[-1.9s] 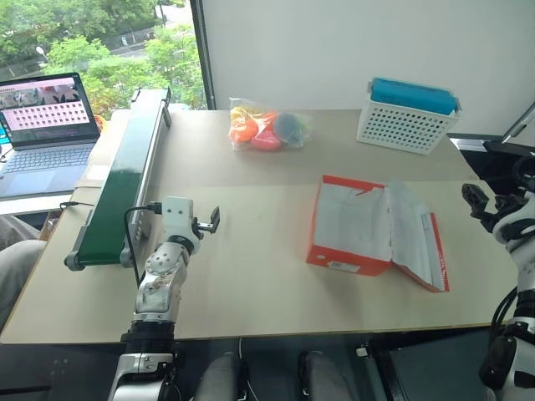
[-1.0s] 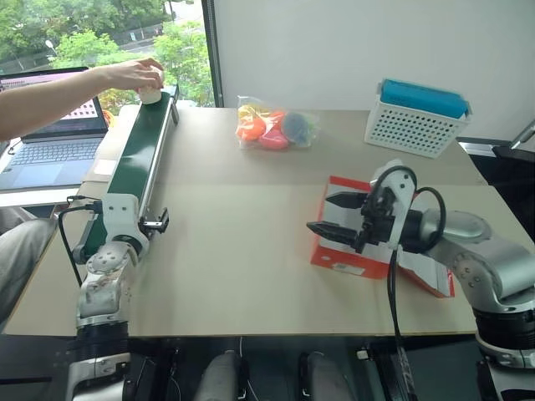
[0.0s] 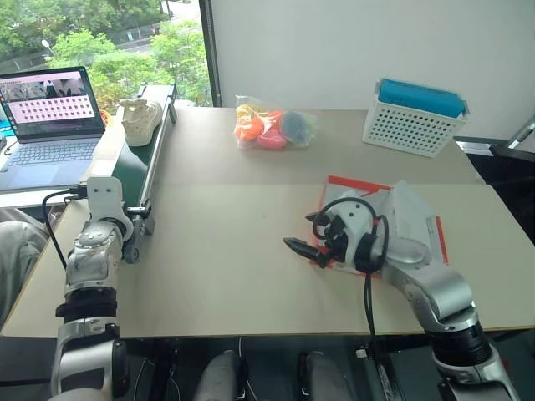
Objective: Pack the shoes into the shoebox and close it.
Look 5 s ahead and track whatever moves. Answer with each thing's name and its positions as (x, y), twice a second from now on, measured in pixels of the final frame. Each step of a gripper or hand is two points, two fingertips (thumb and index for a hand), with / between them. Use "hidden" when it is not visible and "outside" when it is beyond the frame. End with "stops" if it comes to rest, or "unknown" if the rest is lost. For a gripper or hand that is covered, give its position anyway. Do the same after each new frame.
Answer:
cream knit shoe: (141, 122) (132, 148) (125, 172) (125, 173) (203, 156) (235, 166) (261, 174) (284, 161) (291, 159) (292, 161) (362, 167)
left gripper: (99, 198)/(149, 199) (95, 195)/(144, 196) (94, 190)/(139, 193) (107, 184)/(139, 189) (184, 169)/(215, 174) (215, 177)/(243, 184) (239, 184)/(266, 193) (262, 176)/(290, 183) (269, 175)/(298, 184) (265, 169)/(305, 185) (285, 209)/(306, 233)
right gripper: (283, 239)/(305, 217) (281, 239)/(304, 218) (279, 240)/(303, 219) (284, 224)/(309, 204) (280, 198)/(307, 187) (289, 174)/(302, 174) (297, 155)/(299, 164) (288, 157)/(293, 167) (288, 163)/(294, 168) (291, 165)/(297, 169) (364, 166)/(370, 170)

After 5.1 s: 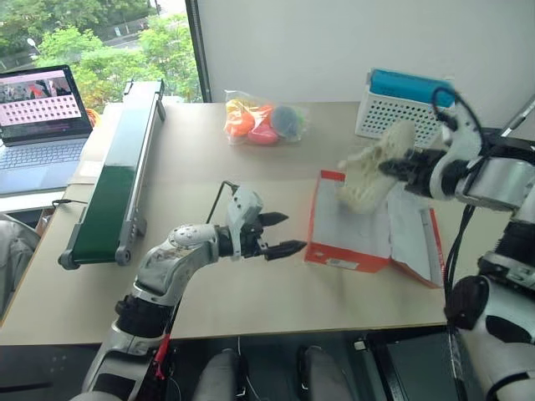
cream knit shoe: (376, 168) (381, 232) (377, 235) (378, 245) stops
cream knit shoe: hidden hidden hidden hidden hidden (152, 78) (147, 97) (140, 118) (130, 139) (120, 154) (114, 164)
red shoebox with hinged lid: (376, 230) (392, 236) (401, 236) (391, 239) stops
left gripper: (288, 217)/(307, 243) (297, 228)/(312, 261) (294, 226)/(310, 261) (219, 165)/(251, 178) (134, 180)/(176, 182) (113, 185)/(158, 186) (108, 185)/(154, 186) (104, 182)/(151, 183) (97, 177)/(145, 178) (94, 175)/(139, 177) (98, 173)/(136, 176)
right gripper: (379, 166)/(385, 170) (384, 233)/(392, 219) (369, 231)/(376, 226) (344, 194)/(354, 199) (283, 234)/(304, 207) (273, 243)/(293, 215) (268, 244)/(288, 218) (268, 243)/(288, 217) (267, 242)/(287, 216) (268, 239)/(290, 215) (270, 235)/(293, 212)
hand on the left: outside outside outside outside (10, 185)/(8, 170) (154, 52)/(164, 72) (55, 100)/(40, 72) outside outside outside outside

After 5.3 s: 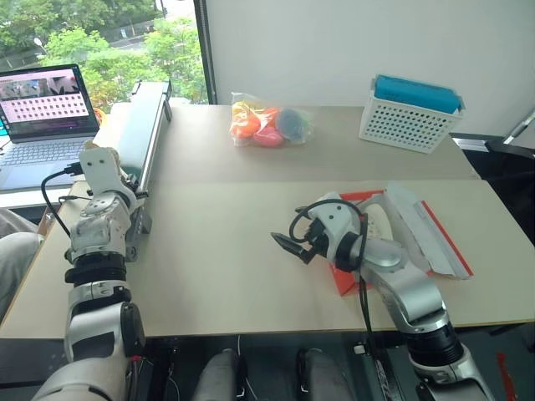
cream knit shoe: (110, 170) (110, 170) (111, 170) (172, 142) (246, 157) (284, 170) (293, 172) (297, 173) (305, 170) (364, 182) (361, 228)
left gripper: (100, 171)/(134, 175) (102, 171)/(129, 175) (103, 171)/(129, 174) (162, 137)/(185, 137) (239, 155)/(256, 155) (277, 171)/(292, 173) (287, 174)/(303, 180) (293, 176)/(309, 185) (300, 176)/(313, 185) (278, 195)/(286, 210) (287, 226)/(292, 245)
right gripper: (271, 233)/(295, 210) (273, 230)/(298, 207) (275, 230)/(300, 206) (277, 223)/(302, 203) (309, 174)/(324, 187) (308, 149)/(319, 174) (306, 150)/(315, 170) (306, 155)/(313, 168) (313, 155)/(318, 161) (368, 164)/(373, 168) (361, 208)/(366, 211)

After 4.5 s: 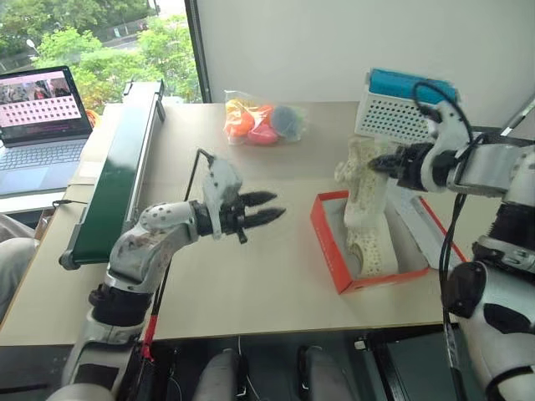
cream knit shoe: (374, 243) (374, 243) (369, 248) (362, 247) (362, 247) (362, 247) (364, 248) (361, 249) stops
cream knit shoe: (364, 182) (361, 228) (374, 216) (353, 215) (352, 213) (353, 212) (360, 216) (365, 218) (379, 221) (382, 225) (377, 228)
left gripper: (278, 195)/(286, 210) (287, 226)/(292, 245) (290, 228)/(294, 246) (290, 226)/(295, 244) (293, 227)/(299, 245) (295, 227)/(301, 245) (294, 226)/(300, 244) (295, 225)/(301, 243) stops
right gripper: (368, 164)/(373, 168) (361, 208)/(366, 211) (381, 225)/(385, 219) (364, 217)/(368, 213) (369, 203)/(386, 208) (370, 198)/(391, 207) (361, 213)/(374, 217) (364, 218)/(373, 211) (397, 191)/(404, 188) (403, 188)/(408, 192) (385, 204)/(391, 207)

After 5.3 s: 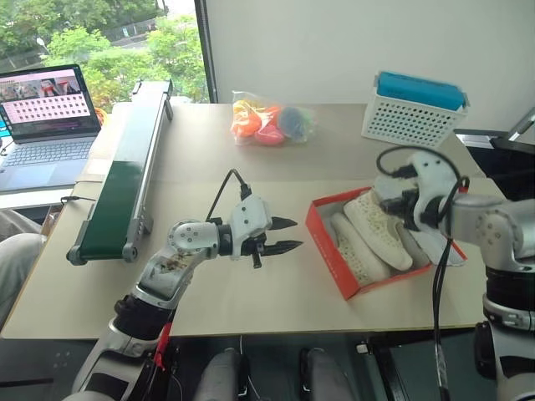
cream knit shoe: (359, 249) (359, 249) (354, 248) (361, 251) (363, 251) (355, 241) (344, 227) (343, 227) (337, 225) (331, 224) (325, 219)
cream knit shoe: (377, 228) (380, 235) (373, 235) (381, 235) (383, 236) (375, 226) (364, 213) (363, 213) (357, 210) (350, 206) (339, 197)
red shoebox with hinged lid: (381, 237) (381, 237) (374, 236) (384, 239) (386, 240) (380, 231) (371, 220) (370, 219) (365, 217) (360, 211) (354, 194)
white VR controller: hidden hidden hidden hidden hidden hidden hidden hidden (72, 223) (92, 221) hidden
left gripper: (298, 223)/(303, 242) (298, 223)/(304, 242) (298, 223)/(304, 242) (303, 224)/(309, 244) (310, 227)/(315, 247) (313, 229)/(317, 249) (312, 228)/(317, 248) (312, 227)/(316, 247) (312, 223)/(316, 244) stops
right gripper: (380, 205)/(385, 208) (378, 230)/(383, 233) (370, 229)/(375, 232) (425, 216)/(430, 220) (439, 285)/(443, 281) (408, 291)/(410, 284) (381, 258)/(383, 257) (416, 243)/(416, 255) (425, 244)/(425, 251) (423, 232)/(424, 240) (406, 193)/(406, 201)
hand on the left: outside outside outside outside outside outside outside outside (193, 250)/(11, 227) (204, 248)/(38, 217) outside

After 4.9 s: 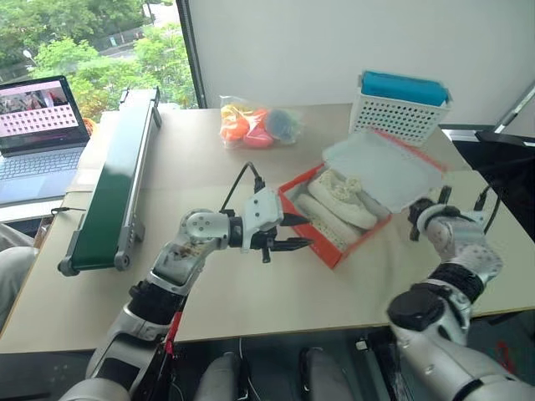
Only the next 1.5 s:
cream knit shoe: (341, 199) (330, 189) hidden hidden
red shoebox with hinged lid: (359, 195) (334, 187) (325, 202) (326, 208)
left gripper: (310, 221)/(314, 241) (311, 219)/(314, 240) (305, 216)/(309, 236) (297, 213)/(303, 233)
right gripper: (413, 205)/(411, 213) (380, 145)/(385, 153) (334, 174)/(340, 181) (316, 185)/(319, 191)

